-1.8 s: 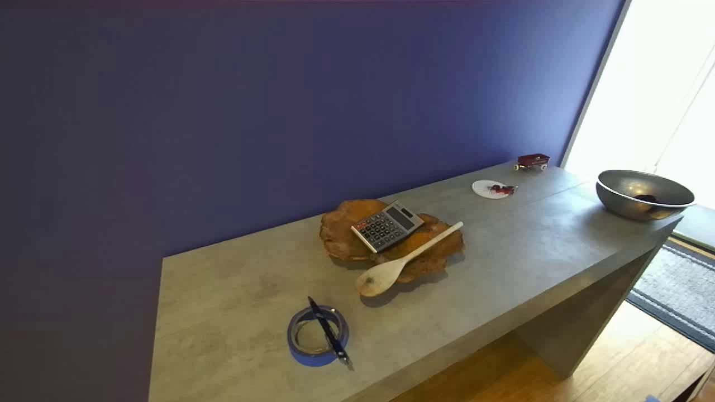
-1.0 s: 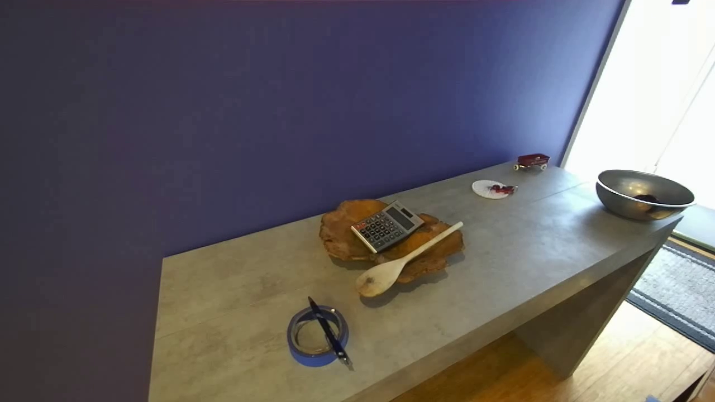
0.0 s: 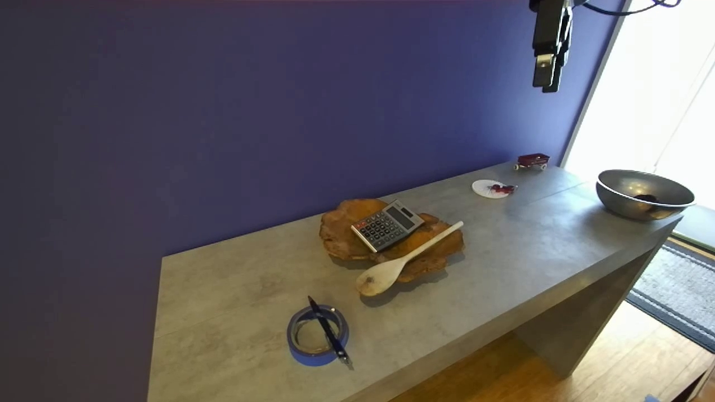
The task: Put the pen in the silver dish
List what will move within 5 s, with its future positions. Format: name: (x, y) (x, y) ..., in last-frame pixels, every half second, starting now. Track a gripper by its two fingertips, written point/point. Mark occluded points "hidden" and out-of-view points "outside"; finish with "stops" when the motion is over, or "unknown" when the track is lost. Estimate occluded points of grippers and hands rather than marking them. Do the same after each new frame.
gripper: (549, 92)/(540, 87) (508, 114)/(497, 102) (427, 192)/(418, 182) (401, 211)/(386, 202) (381, 261)/(345, 265) (358, 293)/(311, 302) (341, 304)/(305, 312) (339, 318)/(311, 327) (326, 328)/(315, 331) stops

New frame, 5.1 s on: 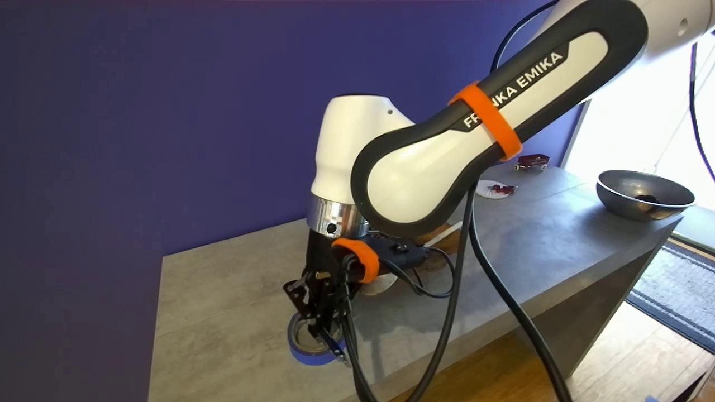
dark blue pen: (324, 334) (288, 272) (324, 213) (346, 212) (421, 183) (466, 174) (511, 164) (554, 155) (577, 156) (606, 150) (633, 156)
gripper: (324, 328)/(313, 332) (292, 282)/(285, 282) (325, 217)/(319, 214) (344, 213)/(338, 210) (419, 185)/(414, 183) (486, 199)/(481, 197) (498, 188)/(494, 185) (556, 162)/(552, 159) (579, 161)/(575, 158) (599, 155)/(595, 152) (626, 161)/(621, 159)

